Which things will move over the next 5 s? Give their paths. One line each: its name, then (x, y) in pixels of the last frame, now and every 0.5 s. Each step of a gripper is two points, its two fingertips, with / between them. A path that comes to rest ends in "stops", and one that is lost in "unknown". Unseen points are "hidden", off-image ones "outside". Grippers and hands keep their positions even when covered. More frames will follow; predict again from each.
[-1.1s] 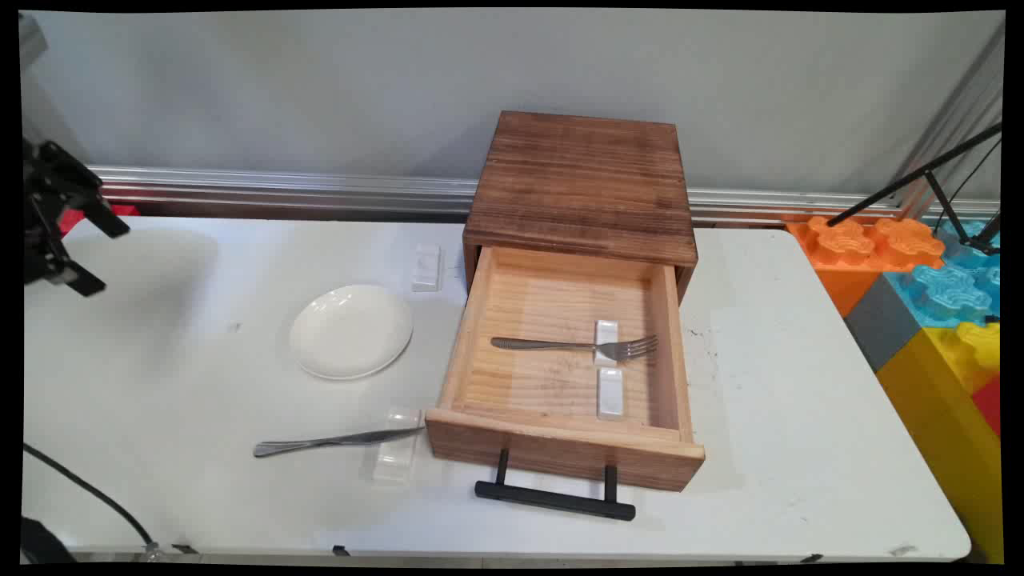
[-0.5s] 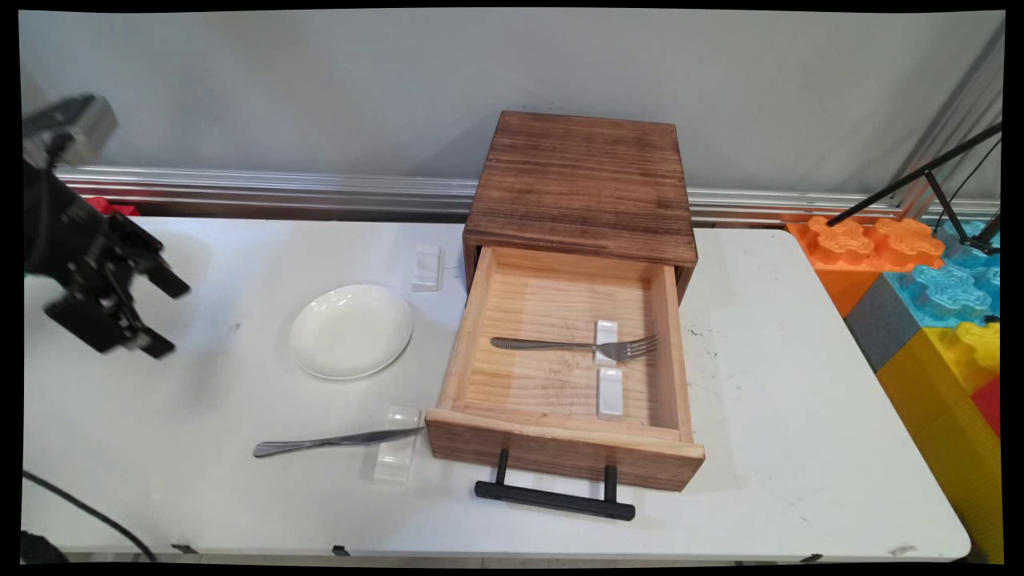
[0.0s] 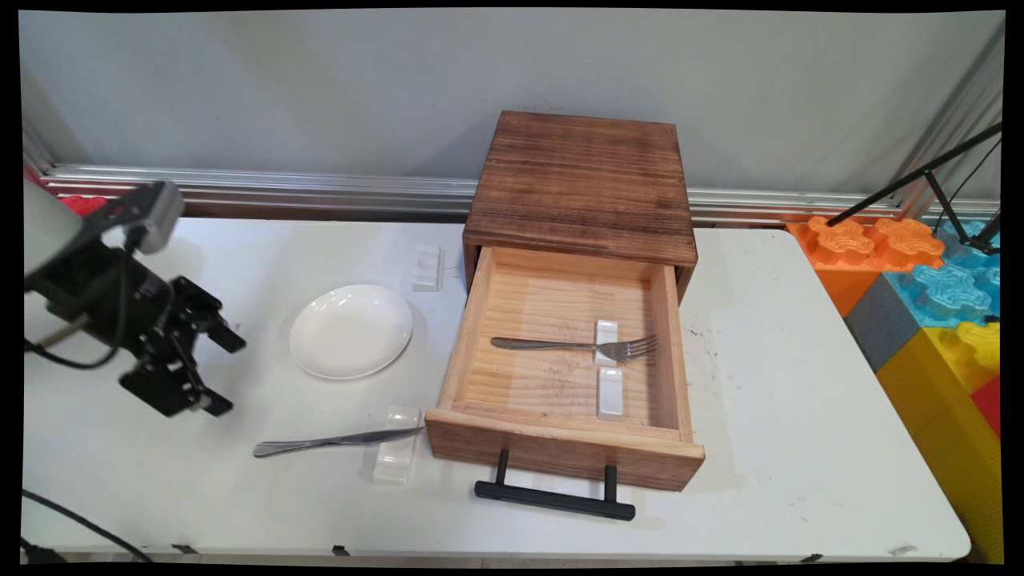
silver table knife: (339, 440) (339, 440) (339, 440) (339, 440) (339, 440) (339, 440) (339, 441) (338, 442) (333, 438) (318, 419) (305, 397)
black robot gripper: (240, 346)/(226, 406) (271, 366)/(255, 428) (301, 387)/(284, 449) (321, 398)/(304, 462) (333, 404)/(315, 467) (338, 410)/(321, 469) (340, 421)/(327, 463) (341, 432)/(333, 456) (337, 435)/(333, 447) (319, 418)/(314, 429) (304, 397)/(299, 408)

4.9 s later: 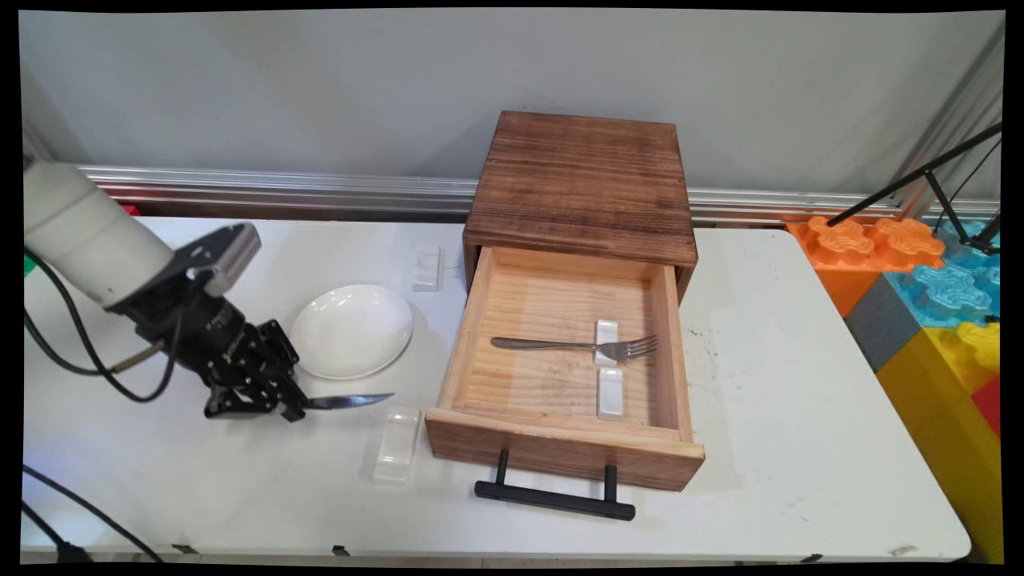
silver table knife: (304, 403) (314, 358) (365, 311) (433, 283) (480, 299) (527, 315) (564, 333) (570, 358) (571, 375) (570, 384) (568, 390)
black robot gripper: (302, 403)/(298, 414) (317, 358)/(312, 370) (366, 311)/(363, 322) (435, 283)/(432, 295) (481, 299)/(478, 311) (526, 315)/(524, 326) (562, 333)/(561, 344) (568, 357)/(566, 368) (569, 374)/(567, 385) (570, 378)/(567, 395) (570, 368)/(566, 404)

